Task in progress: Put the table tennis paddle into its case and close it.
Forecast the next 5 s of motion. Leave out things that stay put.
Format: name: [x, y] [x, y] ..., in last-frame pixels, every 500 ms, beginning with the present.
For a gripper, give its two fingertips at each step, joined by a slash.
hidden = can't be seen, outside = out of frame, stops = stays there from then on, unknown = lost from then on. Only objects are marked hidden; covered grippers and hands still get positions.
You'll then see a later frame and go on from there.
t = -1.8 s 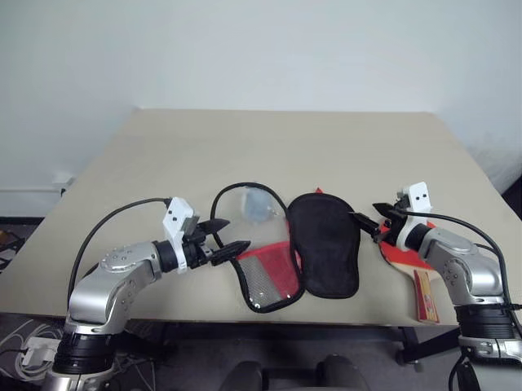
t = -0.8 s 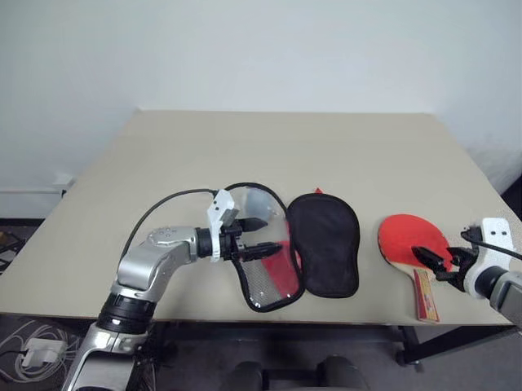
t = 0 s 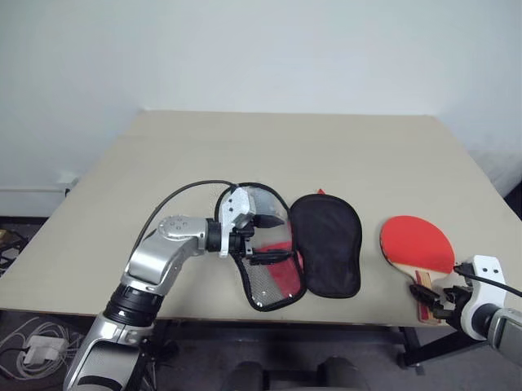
red table tennis paddle: [416, 259] [416, 259] [407, 218] [331, 222] [328, 229] [324, 234] stops
red and black paddle case: [287, 245] [287, 245] [287, 245] [287, 245] [287, 245] [287, 245] [287, 245] [287, 245] [292, 244] [291, 243] [305, 239]
left gripper: [294, 253]/[285, 222] [295, 257]/[286, 225] [288, 253]/[278, 222] [283, 249]/[272, 221] [284, 250]/[272, 222] [285, 250]/[273, 222] [257, 233]/[249, 214] [230, 216]/[224, 206] [240, 246]/[237, 238] [249, 254]/[245, 246] [284, 246]/[279, 236]
right gripper: [409, 287]/[442, 289] [409, 279]/[427, 280] [409, 243]/[426, 242] [335, 244]/[352, 242] [330, 253]/[346, 250] [322, 253]/[338, 250] [332, 226]/[352, 226] [342, 200]/[366, 201] [342, 219]/[363, 211] [337, 220]/[358, 210] [348, 193]/[369, 187]

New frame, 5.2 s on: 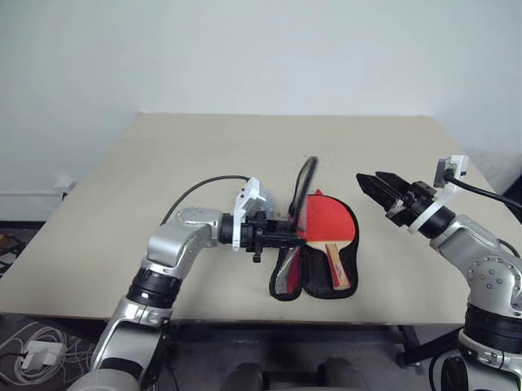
red table tennis paddle: [325, 235] [325, 235] [325, 235] [325, 235] [325, 235] [324, 235] [323, 234] [330, 247] [337, 261] [349, 283] [348, 283]
red and black paddle case: [315, 237] [324, 244] [324, 244] [324, 244] [324, 244] [323, 244] [322, 244] [330, 256] [338, 269] [351, 294] [350, 295]
blue and white plush zipper charm: [259, 204] [259, 204] [259, 204] [259, 204] [259, 204] [259, 204] [259, 204] [267, 209] [276, 213] [288, 231] [287, 230]
left gripper: [307, 241]/[302, 230] [343, 226]/[338, 216] [305, 237]/[301, 228] [294, 250]/[290, 242] [299, 257]/[294, 248] [301, 255]/[296, 246] [300, 255]/[295, 246] [299, 254]/[294, 245] stops
right gripper: [356, 174]/[376, 172] [374, 155]/[383, 156] [339, 215]/[363, 213] [336, 226]/[359, 224] [356, 249]/[366, 247] [336, 257]/[352, 255] [336, 253]/[347, 255] [346, 270]/[354, 268] [356, 287]/[361, 282] [373, 312]/[379, 307] [375, 307]/[391, 296]

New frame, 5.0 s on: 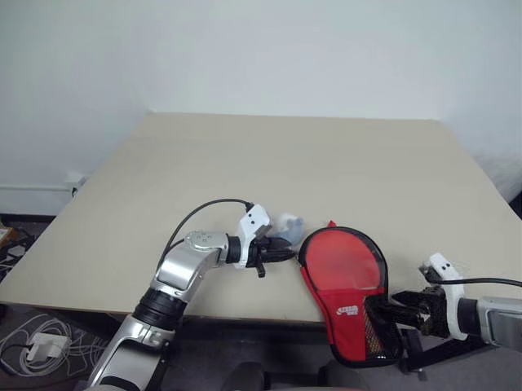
blue and white plush zipper charm: [287, 230] [286, 230] [286, 230] [286, 230] [289, 231] [298, 232] [296, 230] [302, 206] [329, 193] [355, 226] [353, 230]
left gripper: [296, 253]/[292, 244] [296, 253]/[292, 243] [282, 221]/[277, 211] [272, 207]/[266, 200] [289, 236]/[273, 215] [302, 236]/[290, 219] [298, 228]/[291, 221] [303, 205]/[297, 199] [329, 191]/[323, 188] [366, 222]/[353, 209] [341, 233]/[334, 217]
right gripper: [375, 307]/[391, 296] [376, 234]/[397, 223] [318, 242]/[339, 231] [311, 252]/[330, 237] [311, 256]/[331, 239] [311, 257]/[331, 240] [312, 257]/[333, 241] [314, 260]/[334, 244] [315, 261]/[336, 244] [315, 261]/[337, 245] [326, 261]/[348, 248]

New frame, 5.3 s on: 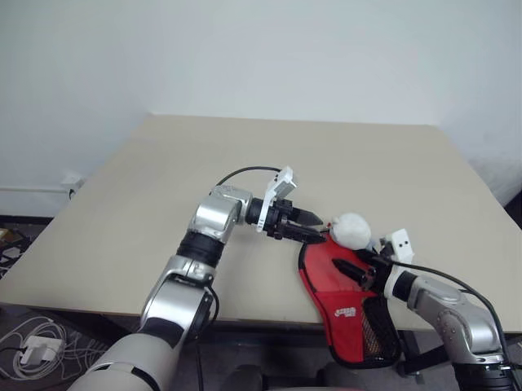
red table tennis paddle: [347, 283] [347, 283] [347, 283] [347, 283] [347, 283] [348, 284] [351, 286] [354, 288] [357, 289] stops
red and black paddle case: [348, 296] [348, 296] [348, 296] [348, 296] [349, 297] [350, 298] [352, 299] [356, 301] [359, 302] stops
blue and white plush zipper charm: [352, 232] [342, 215] [339, 208] [343, 205] [357, 209] [387, 221] [417, 237] [437, 275] [448, 319] [453, 362] [451, 374]
left gripper: [326, 239]/[323, 222] [342, 266]/[335, 245] [351, 272]/[340, 251] [352, 273]/[340, 251] [352, 273]/[341, 251] [355, 273]/[343, 250] [359, 273]/[347, 251] [362, 274]/[350, 253] [364, 275]/[352, 254] [366, 276]/[355, 255] [368, 274]/[357, 254]
right gripper: [332, 261]/[354, 250] [352, 218]/[373, 213] [341, 206]/[363, 201] [336, 205]/[353, 201] [353, 209]/[363, 207] [383, 221]/[393, 220] [415, 237]/[423, 237] [435, 277]/[444, 275] [447, 324]/[457, 322] [458, 374]/[467, 370] [469, 389]/[477, 375]

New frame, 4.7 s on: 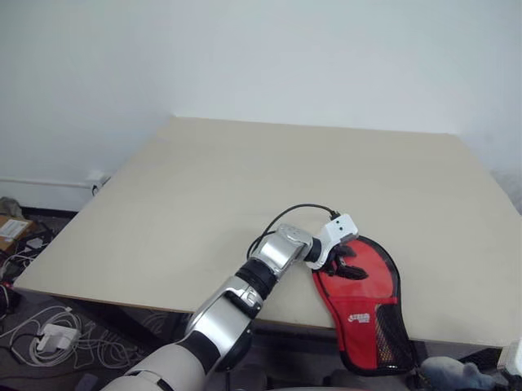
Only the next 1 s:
blue and white plush zipper charm: [454, 376] [449, 372] [387, 383]
right gripper: [468, 389]/[477, 384] [470, 389]/[477, 369] [440, 349]/[465, 319]

